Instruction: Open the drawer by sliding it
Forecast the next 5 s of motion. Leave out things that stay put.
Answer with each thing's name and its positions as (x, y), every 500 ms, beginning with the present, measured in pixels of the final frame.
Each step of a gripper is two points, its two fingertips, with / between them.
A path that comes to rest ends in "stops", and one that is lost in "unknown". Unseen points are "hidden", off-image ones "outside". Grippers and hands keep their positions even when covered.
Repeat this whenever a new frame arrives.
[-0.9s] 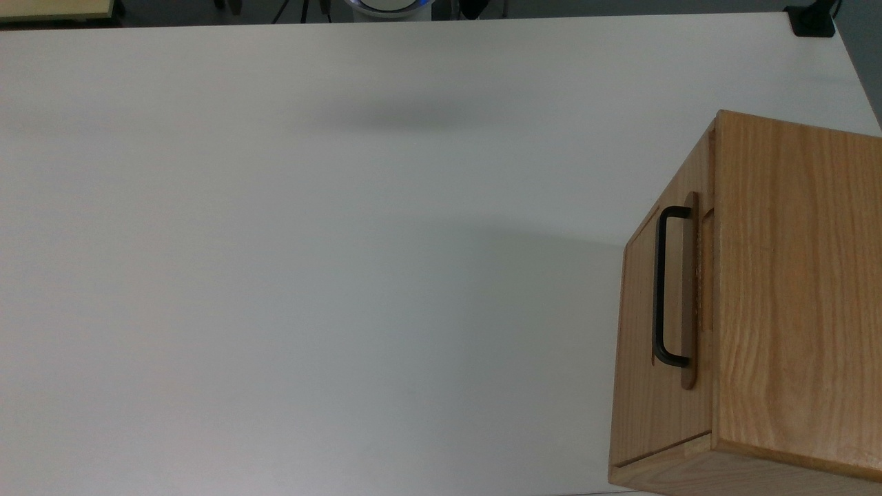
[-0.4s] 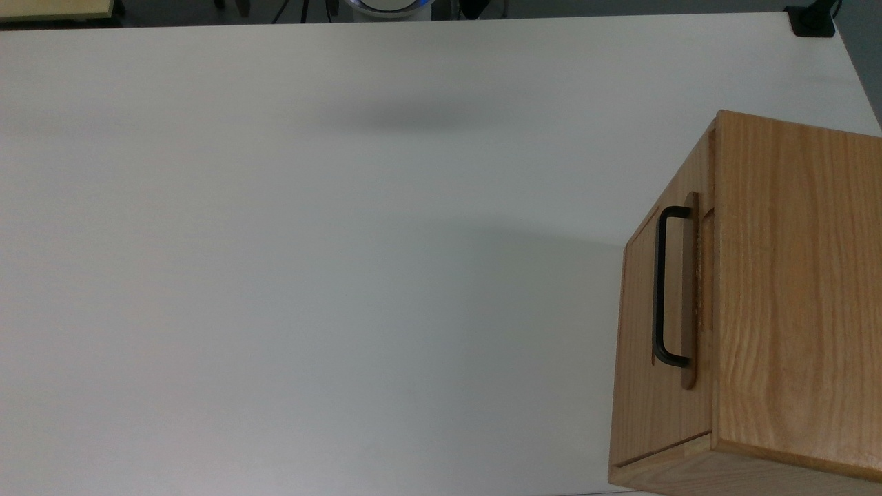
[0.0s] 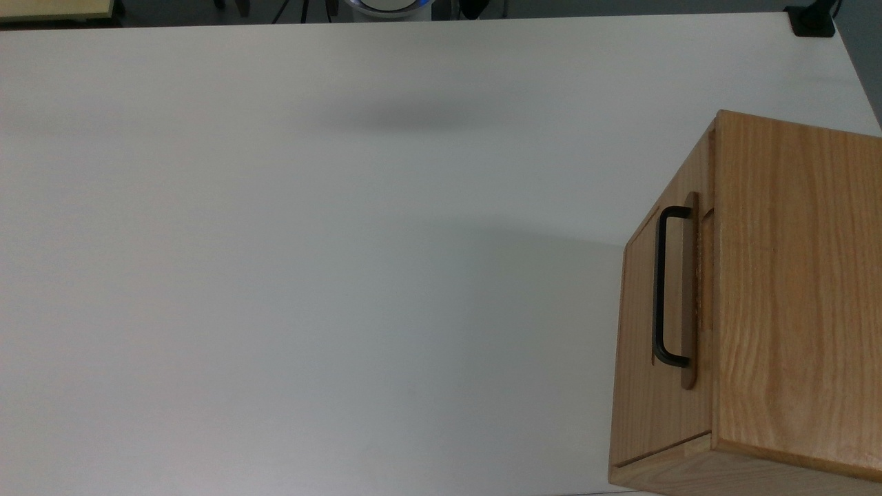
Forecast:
wooden drawer with black handle: (819, 303) (819, 303) (819, 303) (819, 303) (819, 303) (819, 303) (819, 303) (818, 303) (812, 305) (780, 313) (721, 312)
gripper: (251, 15)/(332, 14) (254, 69)/(336, 60) (405, 183)/(486, 186) (516, 242)/(597, 246) (588, 255)/(642, 255) (624, 258)/(677, 257) (647, 265)/(675, 264) (656, 265)/(669, 265) (651, 267)/(664, 267) (619, 278)/(632, 277) (557, 280)/(569, 280)

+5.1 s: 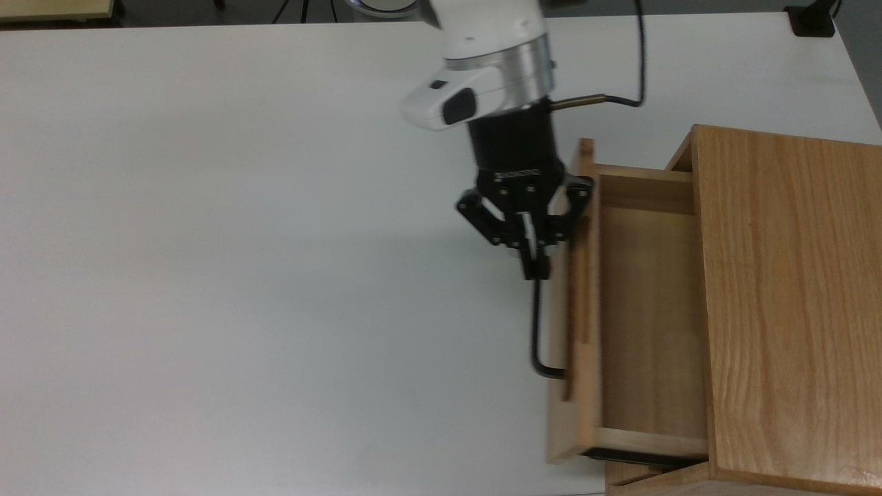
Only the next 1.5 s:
wooden drawer with black handle: (704, 311) (612, 293) (566, 276) (554, 268)
wooden cabinet: (772, 322) (770, 319) (768, 310) (767, 305)
gripper: (536, 278)/(549, 277) (436, 250)/(448, 248) (394, 228)/(406, 226) (383, 204)/(412, 197)

